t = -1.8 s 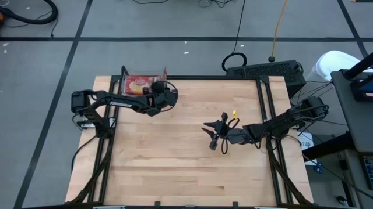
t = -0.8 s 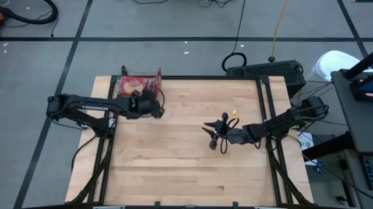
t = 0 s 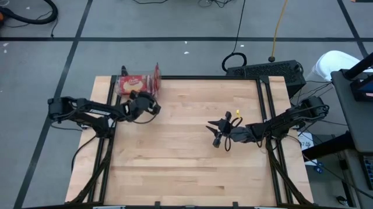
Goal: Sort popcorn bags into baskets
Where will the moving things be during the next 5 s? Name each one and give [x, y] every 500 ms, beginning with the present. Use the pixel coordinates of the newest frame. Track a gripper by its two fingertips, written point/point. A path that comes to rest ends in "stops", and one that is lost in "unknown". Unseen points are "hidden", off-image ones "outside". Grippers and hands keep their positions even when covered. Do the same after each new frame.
robot's left gripper: [152, 93]/[154, 94] [160, 98]/[162, 100] [140, 104]/[142, 105] [137, 104]/[138, 105] [152, 115]/[153, 117] [151, 118]/[151, 121] [150, 119]/[151, 121] [151, 125]/[151, 125] [151, 126]/[151, 126] stops
robot's right gripper: [206, 125]/[207, 122] [205, 125]/[207, 122] [205, 123]/[207, 119] [205, 124]/[207, 120] [211, 125]/[211, 123] [221, 119]/[221, 119] [226, 121]/[226, 121] [227, 122]/[227, 122] [228, 120]/[228, 120] [232, 121]/[232, 121] [233, 120]/[233, 120]

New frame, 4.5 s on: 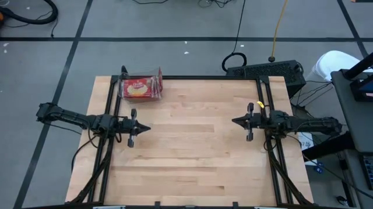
robot's left gripper: [151, 129]/[151, 129] [151, 129]/[151, 129] [145, 125]/[145, 125] [146, 122]/[146, 122] stops

